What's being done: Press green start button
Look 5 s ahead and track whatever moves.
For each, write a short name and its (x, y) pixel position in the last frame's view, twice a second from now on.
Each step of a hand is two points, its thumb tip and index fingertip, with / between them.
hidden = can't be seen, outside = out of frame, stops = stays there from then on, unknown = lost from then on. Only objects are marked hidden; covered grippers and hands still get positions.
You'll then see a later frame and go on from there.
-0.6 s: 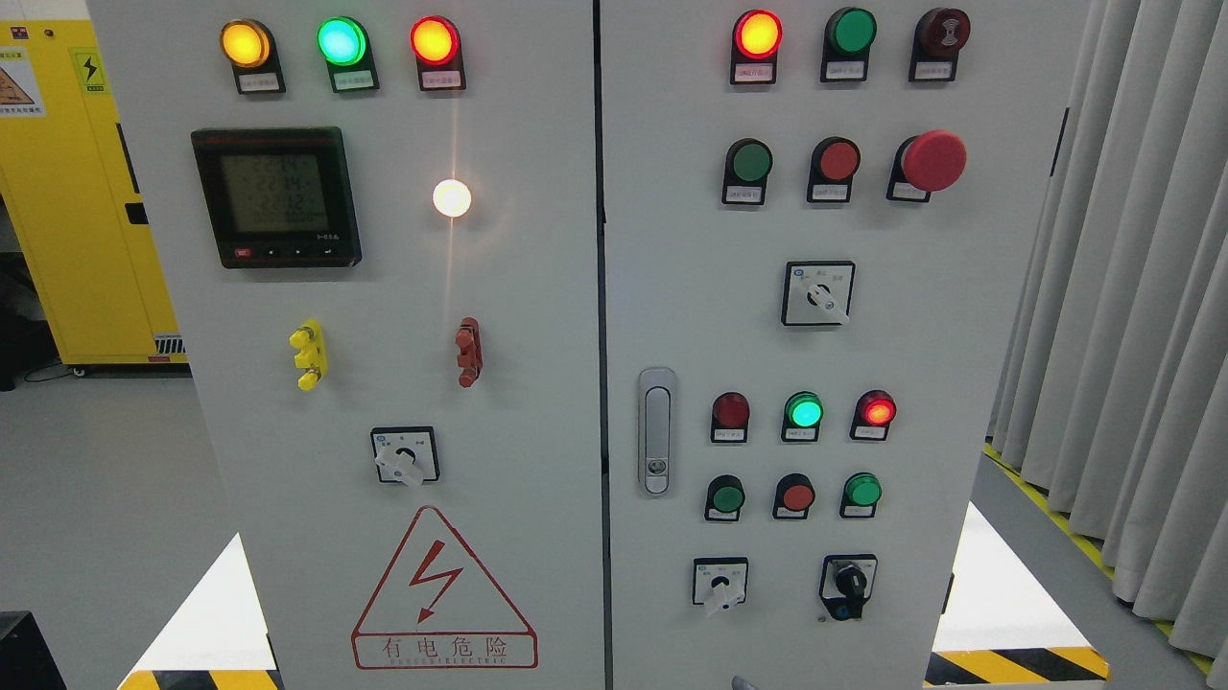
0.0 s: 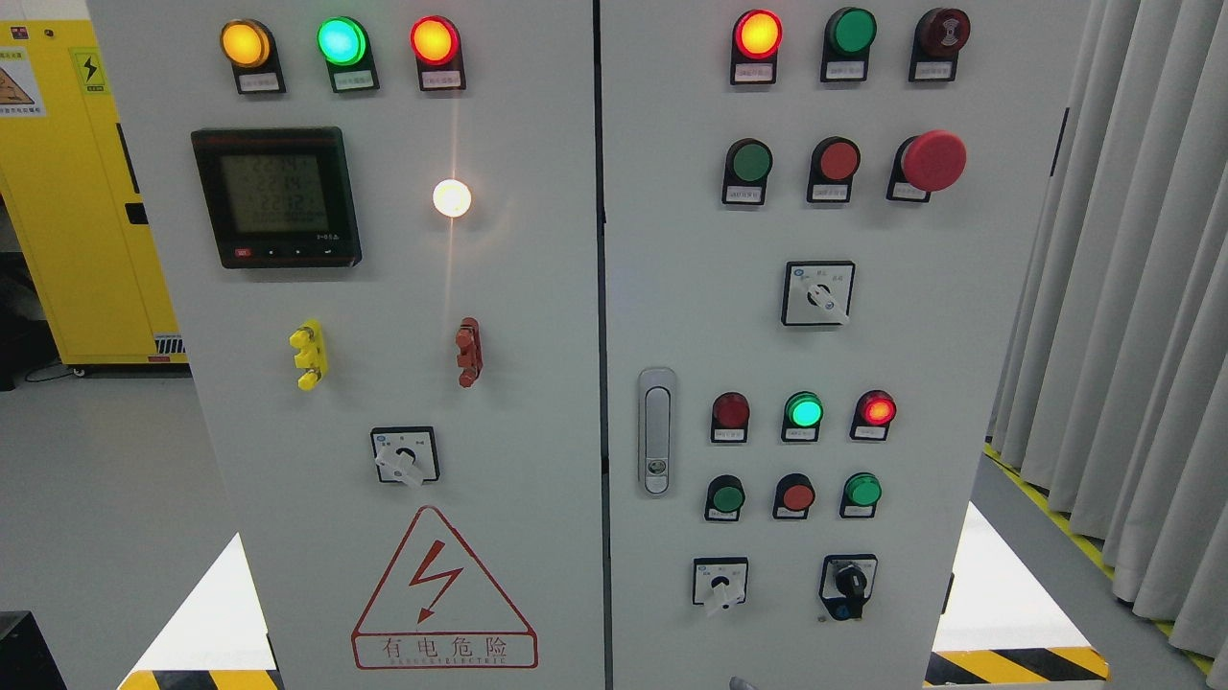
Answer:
grey robot hand: (721, 688)/(735, 680) (723, 688)/(738, 653) (724, 688)/(740, 626) (725, 685)/(741, 593) (730, 646)/(739, 539) (738, 605)/(742, 502) (737, 602)/(740, 499) (733, 602)/(739, 500) (731, 603)/(737, 501) stops

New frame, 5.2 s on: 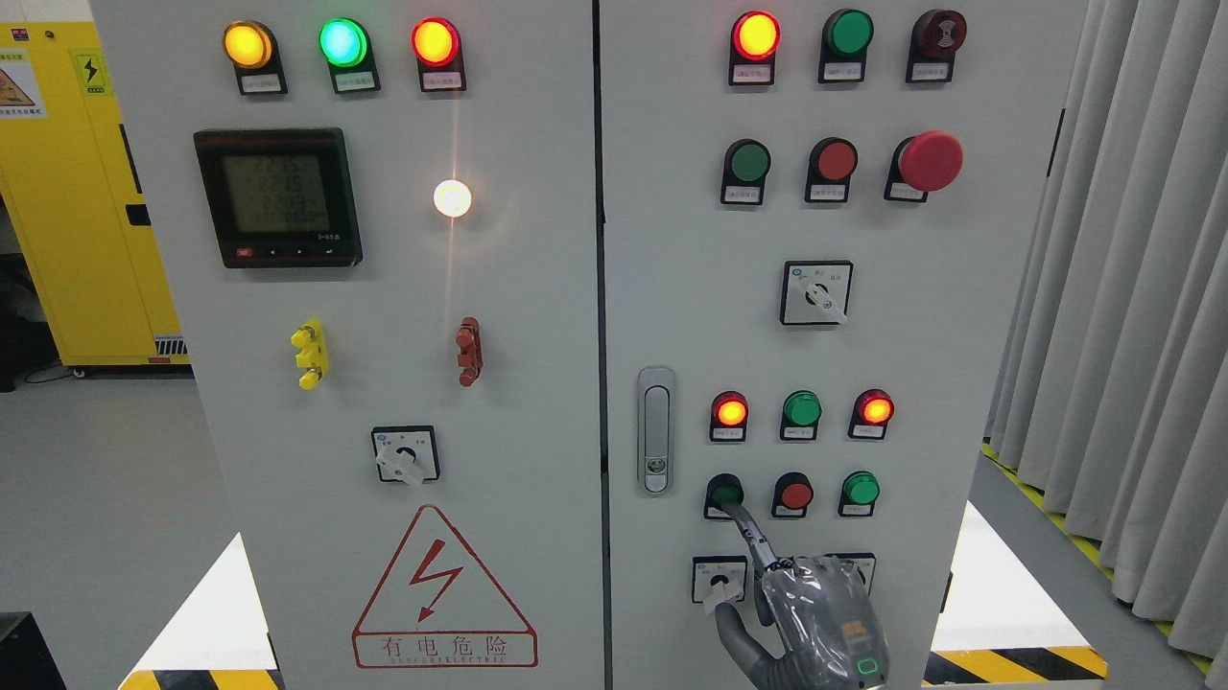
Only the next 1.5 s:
grey robot hand: (723, 608)/(725, 504) (728, 603)/(737, 504) (715, 605)/(723, 499) (703, 642)/(735, 524)

